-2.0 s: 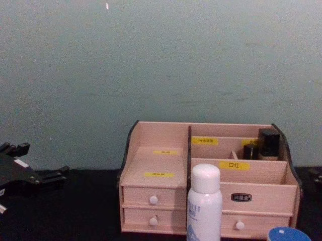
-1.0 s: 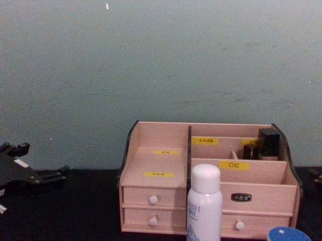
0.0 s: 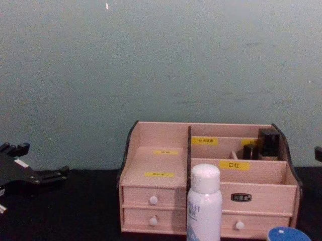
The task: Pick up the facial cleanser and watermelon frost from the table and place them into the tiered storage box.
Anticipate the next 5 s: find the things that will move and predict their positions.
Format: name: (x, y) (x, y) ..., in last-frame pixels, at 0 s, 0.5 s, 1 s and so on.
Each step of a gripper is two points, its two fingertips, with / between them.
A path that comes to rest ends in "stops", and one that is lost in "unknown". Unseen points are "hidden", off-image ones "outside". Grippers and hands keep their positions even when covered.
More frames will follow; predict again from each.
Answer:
white spray bottle: (204, 215) (204, 215) (204, 215) (204, 215) (204, 215) (204, 215) (204, 215) (204, 215) (205, 214) (205, 213) (205, 198)
robot's right gripper: (319, 152)/outside (284, 160)/(314, 130) (244, 205)/(265, 169) (220, 221)/(240, 186) (201, 225)/(222, 192) (191, 218)/(212, 189) (187, 218)/(209, 191) (188, 218)/(210, 190) (190, 213)/(205, 193) (191, 211)/(204, 195) (190, 204)/(201, 186)

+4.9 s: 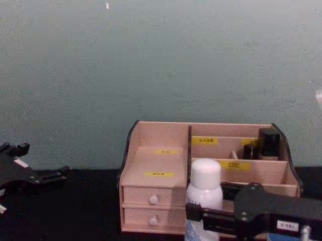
white spray bottle: (204, 211) (211, 148) (221, 101) (220, 107) (219, 118) (218, 129) (217, 136) (217, 138) (215, 142) stops
robot's right gripper: (190, 209)/(202, 192) (199, 130)/(211, 119) (210, 89)/(226, 81) (208, 100)/(225, 92) (205, 113)/(221, 104) (204, 129)/(220, 121) (205, 131)/(220, 123) (204, 131)/(221, 123) (200, 134)/(226, 119) (203, 124)/(231, 109) (221, 124)/(247, 106)

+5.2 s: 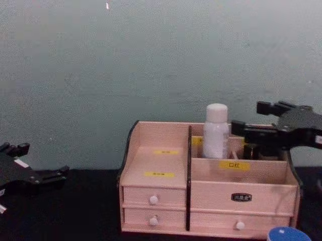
robot's right gripper: (235, 127)/(260, 107) (260, 159)/(279, 134) (278, 209)/(293, 183) (281, 240)/(296, 213) outside/(297, 217) outside/(299, 223) outside/(299, 228) outside/(297, 230) outside/(297, 234) stops

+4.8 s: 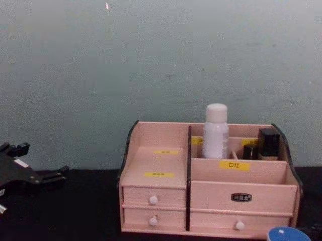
frosted cream jar with blue lid: (285, 240) (285, 240) (284, 240) (284, 240) (284, 240) (281, 240) (270, 238) (247, 218) (219, 189) (191, 166) (170, 154)
robot's right gripper: outside/(297, 235) outside/(297, 235) outside/(296, 235) outside/(293, 237) outside/(293, 238) outside/(291, 238) outside/(281, 224) (247, 217)/(254, 194) (219, 184)/(228, 163) (189, 164)/(199, 145) (167, 150)/(179, 133)

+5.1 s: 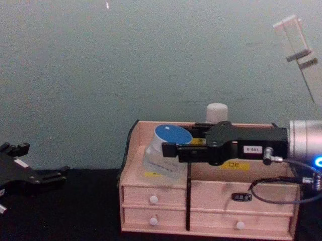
frosted cream jar with blue lid: (167, 152) (159, 156) (160, 154) (162, 155) (162, 156) (162, 157) stops
robot's right gripper: (165, 149)/(178, 133) (158, 151)/(172, 137) (157, 149)/(172, 137) (158, 150)/(173, 140) (158, 153)/(173, 143) (158, 152)/(173, 142) (157, 153)/(175, 141) (156, 155)/(177, 141) (159, 136)/(179, 121) (195, 154)/(205, 134) (272, 152)/(288, 138)

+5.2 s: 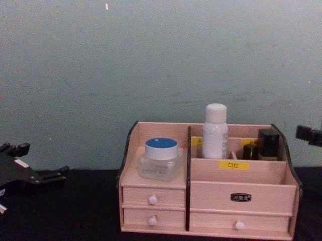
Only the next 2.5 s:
robot's right gripper: (300, 132)/outside (318, 152)/outside (316, 181)/outside stops

